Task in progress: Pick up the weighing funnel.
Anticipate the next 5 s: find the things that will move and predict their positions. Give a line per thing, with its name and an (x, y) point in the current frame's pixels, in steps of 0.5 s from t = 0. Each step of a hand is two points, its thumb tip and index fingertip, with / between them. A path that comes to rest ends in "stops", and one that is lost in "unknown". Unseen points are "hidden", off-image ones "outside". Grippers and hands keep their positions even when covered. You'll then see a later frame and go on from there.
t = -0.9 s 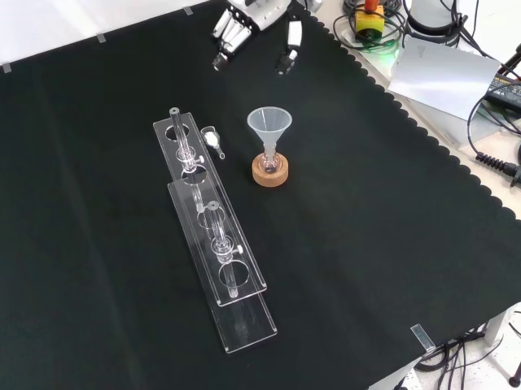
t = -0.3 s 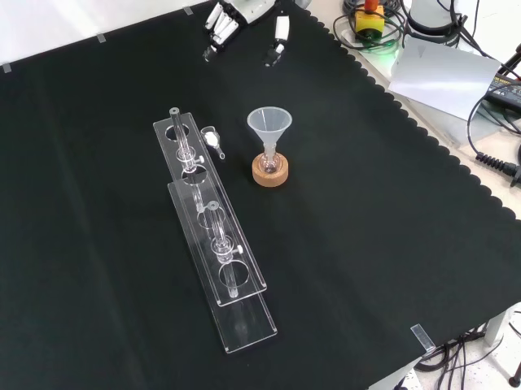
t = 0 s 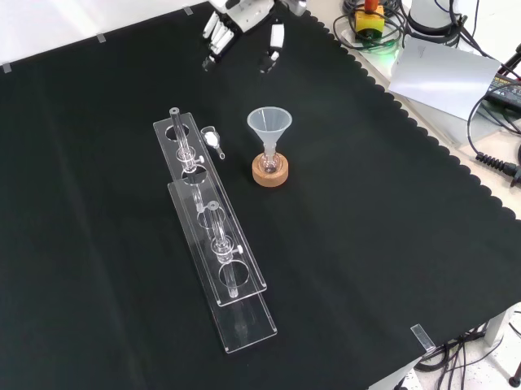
white five-fingered robot hand: (263, 71)/(206, 69) (253, 95)/(199, 96) (237, 114)/(190, 115) (231, 120)/(188, 122) (229, 125)/(188, 127) (229, 129)/(190, 131) (229, 133)/(192, 135) (228, 136)/(193, 138) stops

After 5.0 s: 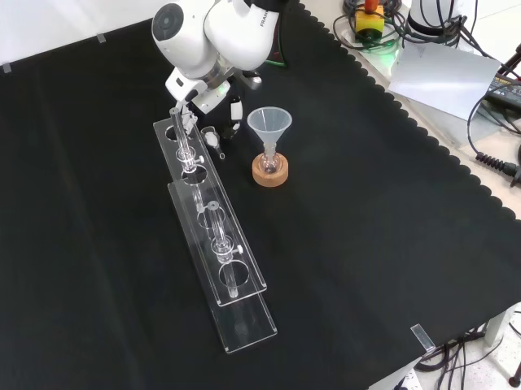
glass weighing funnel with white powder: (212, 140) (212, 140) (212, 140) (212, 140) (212, 140) (212, 140) (212, 141) (209, 132) (206, 115) (209, 88) (221, 72)
white five-fingered robot hand: (226, 138)/(192, 140) (226, 138)/(191, 140) (226, 140)/(192, 141) (226, 141)/(193, 142) (226, 141)/(195, 142) (226, 141)/(197, 143) (225, 141)/(199, 143) (223, 134)/(195, 136) (221, 116)/(191, 118) (225, 90)/(195, 91) (238, 76)/(208, 75)

